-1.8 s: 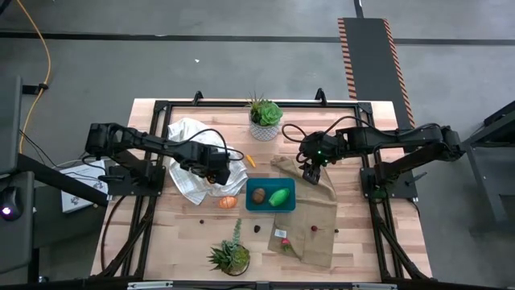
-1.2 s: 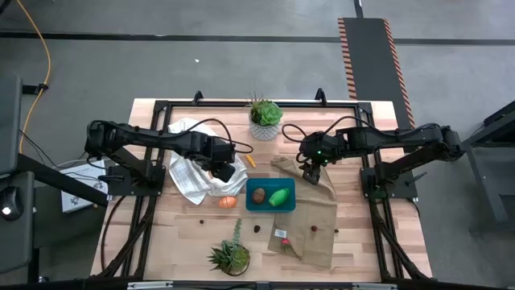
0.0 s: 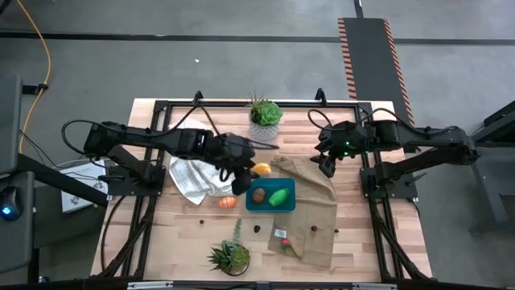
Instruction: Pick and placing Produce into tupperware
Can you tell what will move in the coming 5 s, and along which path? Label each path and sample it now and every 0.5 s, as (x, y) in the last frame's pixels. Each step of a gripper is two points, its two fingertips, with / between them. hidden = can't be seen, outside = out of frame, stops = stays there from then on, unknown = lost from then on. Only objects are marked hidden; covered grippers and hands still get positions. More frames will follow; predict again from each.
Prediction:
yellow banana: (260, 169) (271, 184) (271, 190) (271, 191) (270, 193) (270, 195) stops
robot's left gripper: (259, 168)/(260, 175) (268, 181)/(270, 189) (267, 187)/(269, 195) (266, 188)/(268, 195) (266, 188)/(268, 196) (268, 190)/(270, 199) (269, 177)/(269, 183) (255, 162)/(255, 162) (229, 143)/(229, 143) (202, 142)/(202, 142) (195, 156)/(195, 156)
robot's right gripper: (311, 160)/(315, 150) (310, 160)/(315, 150) (310, 160)/(315, 150) (311, 160)/(315, 150) (311, 160)/(315, 150) (314, 161)/(319, 151) (324, 162)/(329, 153) (320, 176)/(324, 170) (311, 194)/(316, 189) (305, 212)/(312, 208) (317, 224)/(328, 222)

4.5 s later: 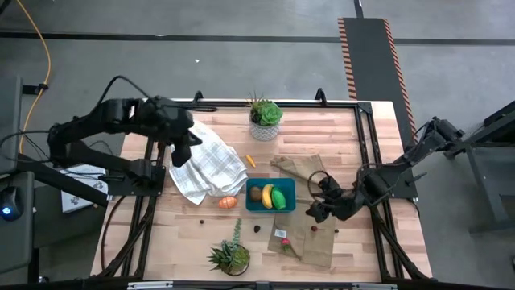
robot's left gripper: (201, 143)/(201, 143) (195, 156)/(195, 156) (195, 160)/(195, 160) (194, 169)/(194, 169) (195, 165)/(195, 165) (194, 163)/(194, 163) (191, 164)/(191, 164) stops
robot's right gripper: (306, 213)/(314, 209) (317, 225)/(328, 224) (311, 231)/(321, 225) (319, 233)/(323, 222) (320, 233)/(321, 222) (317, 231)/(317, 220) (314, 235)/(313, 224) (314, 234)/(314, 224) stops

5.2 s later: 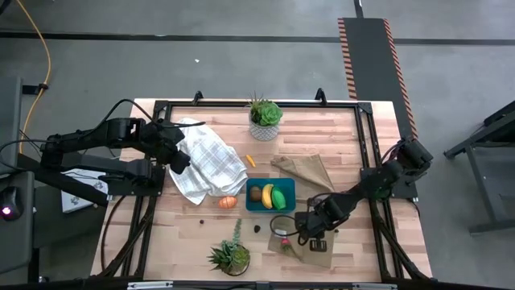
robot's left gripper: (189, 164)/(190, 164) (189, 164)/(190, 164) (190, 168)/(190, 168) (201, 165)/(201, 165) (205, 166)/(205, 166) stops
robot's right gripper: (310, 233)/(309, 229) (285, 222)/(285, 218) (277, 201)/(278, 197) (280, 195)/(282, 191) (282, 188)/(284, 185) (281, 187)/(284, 184) (279, 190)/(284, 185) (293, 173)/(299, 171) (319, 188)/(326, 187) (338, 198)/(346, 199) (335, 218)/(342, 219)

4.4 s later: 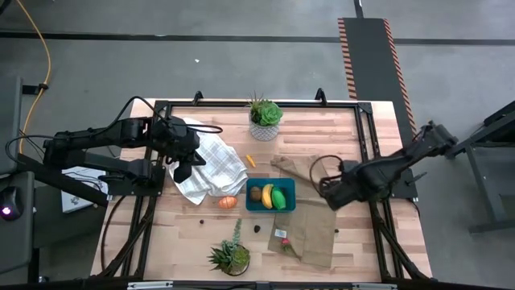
robot's right gripper: (336, 192)/(344, 193) (334, 218)/(341, 219) (338, 223)/(346, 224) (336, 226)/(344, 226) (336, 229)/(344, 230) stops

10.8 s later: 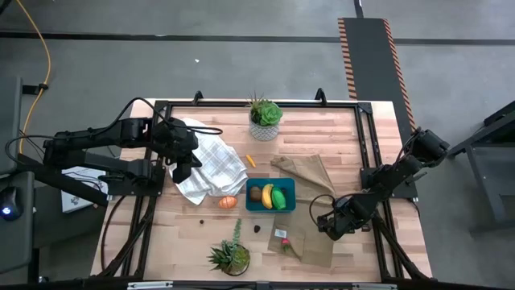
robot's right gripper: (337, 233)/(339, 233) (334, 235)/(336, 235) (316, 235)/(318, 235) (285, 223)/(286, 223) (261, 197)/(262, 196) (255, 163)/(256, 162) (280, 130)/(281, 129) (285, 137)/(286, 135) (274, 167)/(275, 165) (272, 190)/(272, 188) (271, 195)/(271, 193)

